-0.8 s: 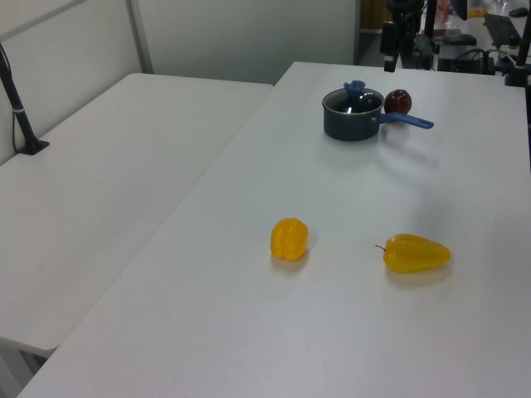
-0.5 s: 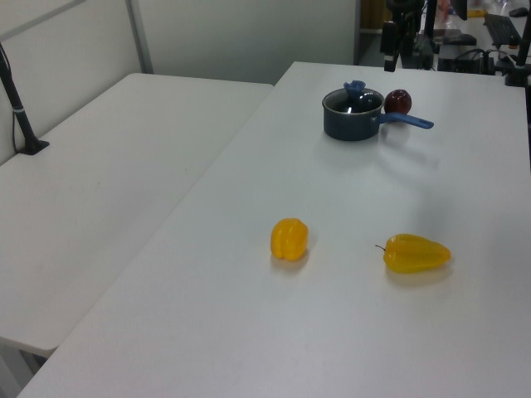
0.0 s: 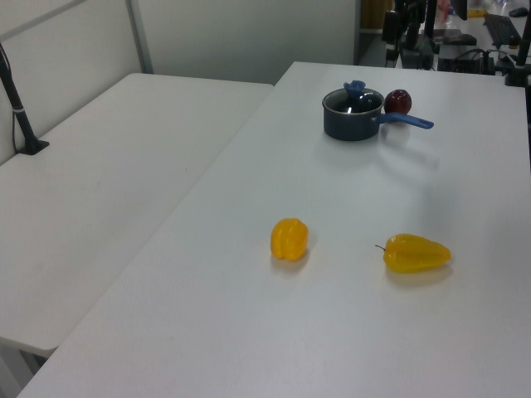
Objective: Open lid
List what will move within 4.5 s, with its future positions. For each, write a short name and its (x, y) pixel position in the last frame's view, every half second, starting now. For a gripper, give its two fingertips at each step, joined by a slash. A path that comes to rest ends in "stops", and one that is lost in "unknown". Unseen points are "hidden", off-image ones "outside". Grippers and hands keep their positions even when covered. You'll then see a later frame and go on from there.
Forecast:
glass pot lid with blue knob: (353, 99) (353, 99) (353, 99) (353, 99) (353, 99) (355, 91) (345, 105) (330, 156) (322, 187) (320, 192)
gripper: (410, 46)/(392, 59) (389, 42)/(368, 51) (371, 60)/(351, 70) (366, 80)/(347, 91) (364, 83)/(348, 93) (362, 75)/(348, 83) (354, 81)/(338, 87) (338, 140)/(321, 149) (331, 174)/(314, 185) (332, 170)/(310, 185)

